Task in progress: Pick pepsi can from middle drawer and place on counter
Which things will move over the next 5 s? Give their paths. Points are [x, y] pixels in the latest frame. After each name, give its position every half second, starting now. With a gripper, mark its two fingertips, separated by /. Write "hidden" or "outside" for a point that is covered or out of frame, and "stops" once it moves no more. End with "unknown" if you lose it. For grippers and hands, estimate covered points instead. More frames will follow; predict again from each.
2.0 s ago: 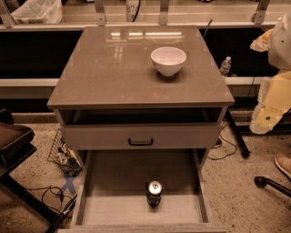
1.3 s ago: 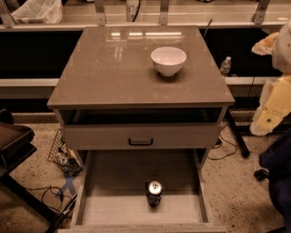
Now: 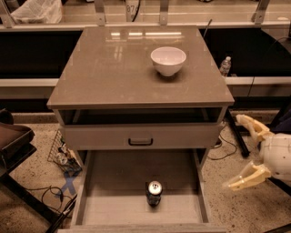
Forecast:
robot gripper: [237, 117]/[224, 187] [236, 116]/[223, 187] [222, 122]/[211, 188] [196, 139]/[184, 197] [184, 149]/[172, 203] [175, 156]/[163, 208] [166, 163]/[154, 213] [160, 167]/[150, 214] [155, 172]/[146, 210] [153, 176]/[146, 204] [151, 180]/[146, 199]

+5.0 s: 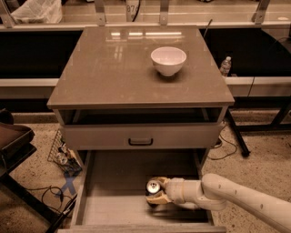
blue pepsi can: [153, 193] [152, 175] [151, 157] [148, 135] [138, 104] [129, 74] [107, 57] [93, 62] [89, 63] stops
robot gripper: [151, 180]/[146, 199] [149, 162]/[145, 181] [147, 143]/[143, 163] [143, 120]/[138, 140] [135, 88]/[127, 107] [126, 55]/[115, 74] [104, 40]/[92, 57] [88, 46]/[77, 61] [84, 48]/[73, 62] stops

